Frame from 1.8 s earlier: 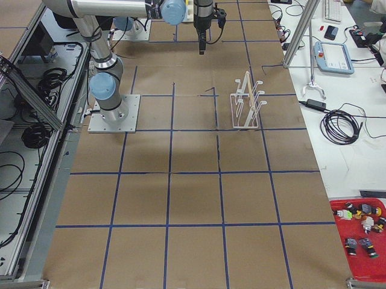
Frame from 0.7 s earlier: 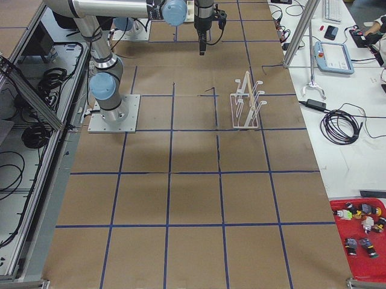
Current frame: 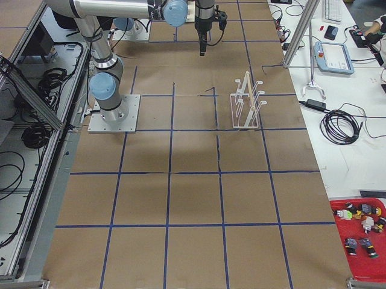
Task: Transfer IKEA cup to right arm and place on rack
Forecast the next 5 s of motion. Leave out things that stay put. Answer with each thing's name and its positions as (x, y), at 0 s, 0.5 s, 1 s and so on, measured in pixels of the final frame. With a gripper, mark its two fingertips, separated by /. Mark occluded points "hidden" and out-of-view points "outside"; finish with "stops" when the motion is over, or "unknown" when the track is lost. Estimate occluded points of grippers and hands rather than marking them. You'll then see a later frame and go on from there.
robot's left gripper: outside outside outside outside (203, 3)/(203, 10) (202, 9)/(202, 15) (203, 10)/(203, 16) (203, 12)/(203, 15) (204, 12)/(204, 12) outside outside
robot's right gripper: (201, 43)/(202, 55) (201, 43)/(202, 55) (201, 43)/(202, 55) (201, 43)/(202, 56) (201, 43)/(202, 56) (201, 43)/(202, 56) (201, 44)/(202, 56) (201, 44)/(202, 57) (202, 44)/(202, 56) (211, 37)/(210, 51) (220, 31)/(215, 47)

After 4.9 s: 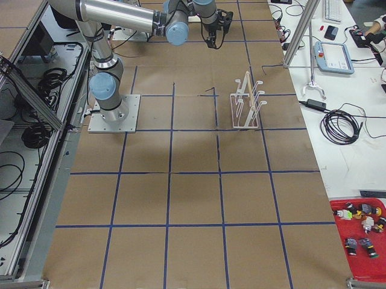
white cup: hidden hidden hidden (237, 1) (230, 10) (224, 17) (221, 18) stops
robot's left gripper: outside outside outside outside (222, 11)/(222, 11) (216, 17)/(216, 17) (213, 19)/(213, 19) stops
robot's right gripper: (219, 31)/(215, 47) (222, 30)/(215, 46) (223, 28)/(215, 44) (224, 23)/(216, 39) (226, 28)/(218, 43) (230, 31)/(221, 45) (231, 30)/(220, 42) (227, 26)/(216, 38) (223, 24)/(212, 37) (222, 23)/(212, 36) (224, 21)/(214, 34)

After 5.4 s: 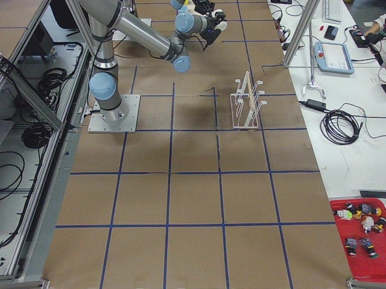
white cup: (220, 20) (220, 20) (220, 20) (220, 20) (220, 20) (221, 19) (221, 19) (221, 19) (224, 19) (233, 29) (243, 41)
robot's left gripper: (213, 19)/(213, 19) (213, 19)/(213, 19) (213, 19)/(213, 19) (214, 19)/(213, 19) (214, 19)/(213, 19) (214, 19)/(213, 19) (215, 18)/(213, 18) (219, 14)/(207, 16) (222, 4)/(210, 8) outside/(219, 2) outside
robot's right gripper: (226, 21)/(215, 34) (228, 20)/(218, 33) (228, 19)/(218, 32) (228, 18)/(218, 31) (228, 18)/(218, 30) (228, 19)/(220, 29) (228, 19)/(221, 29) (228, 19)/(221, 29) (232, 19)/(225, 28) (246, 25)/(241, 37) (252, 34)/(254, 47)

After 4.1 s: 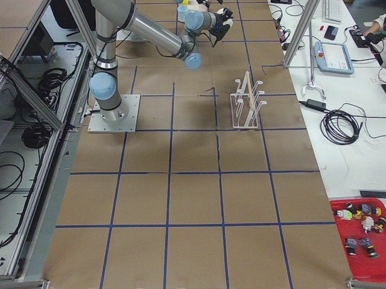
white cup: (225, 19) (235, 31) (246, 43) (256, 56) (264, 66) (265, 72) (265, 77) (263, 81) (262, 84) (260, 88) (260, 89)
robot's left gripper: (223, 3)/(211, 6) outside/(223, 1) outside outside/(226, 1) outside outside outside outside outside/(182, 5) (182, 7)/(181, 13) (183, 9)/(182, 16)
robot's right gripper: (234, 19)/(227, 29) (248, 27)/(244, 40) (253, 37)/(256, 49) (260, 50)/(266, 59) (266, 59)/(272, 67) (269, 67)/(275, 76) (266, 71)/(272, 80) (263, 70)/(271, 82) (265, 59)/(271, 73) (255, 33)/(258, 51) (238, 18)/(236, 38)

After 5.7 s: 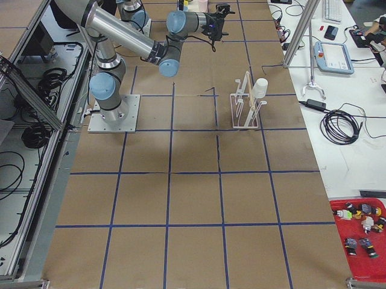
light blue cup: (183, 13) hidden hidden hidden hidden hidden hidden hidden (232, 10) (230, 14) (229, 16)
robot's left gripper: (183, 13)/(183, 16) (187, 8)/(187, 9) outside outside outside outside outside (229, 6)/(229, 6) (224, 15)/(223, 15) stops
robot's right gripper: (236, 16)/(229, 34) (236, 16)/(229, 34) (236, 16)/(229, 35) (235, 16)/(228, 35) (235, 16)/(227, 34) (234, 15)/(227, 33) (234, 17)/(227, 35) (235, 21)/(227, 38) (233, 22)/(223, 36) (233, 21)/(223, 34) (231, 20)/(220, 33)

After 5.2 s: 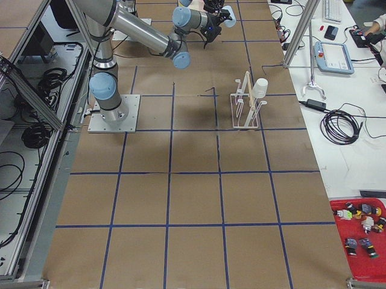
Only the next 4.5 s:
light blue cup: (229, 16) (229, 16) (229, 17) (229, 17) (229, 17) (229, 17) (229, 17) (232, 19) (237, 23) (241, 26)
robot's left gripper: (222, 17)/(221, 17) (222, 17)/(221, 17) (222, 17)/(221, 17) (222, 17)/(221, 17) (222, 16)/(221, 16) (222, 16)/(221, 16) (226, 15)/(219, 17) (229, 11)/(216, 14) (232, 3)/(220, 6) (236, 2)/(229, 6)
robot's right gripper: (230, 19)/(220, 32) (232, 16)/(222, 28) (235, 15)/(225, 27) (237, 15)/(226, 27) (237, 15)/(226, 27) (235, 16)/(228, 25) (235, 16)/(228, 25) (235, 16)/(228, 25) (236, 17)/(229, 25) (248, 24)/(241, 33)

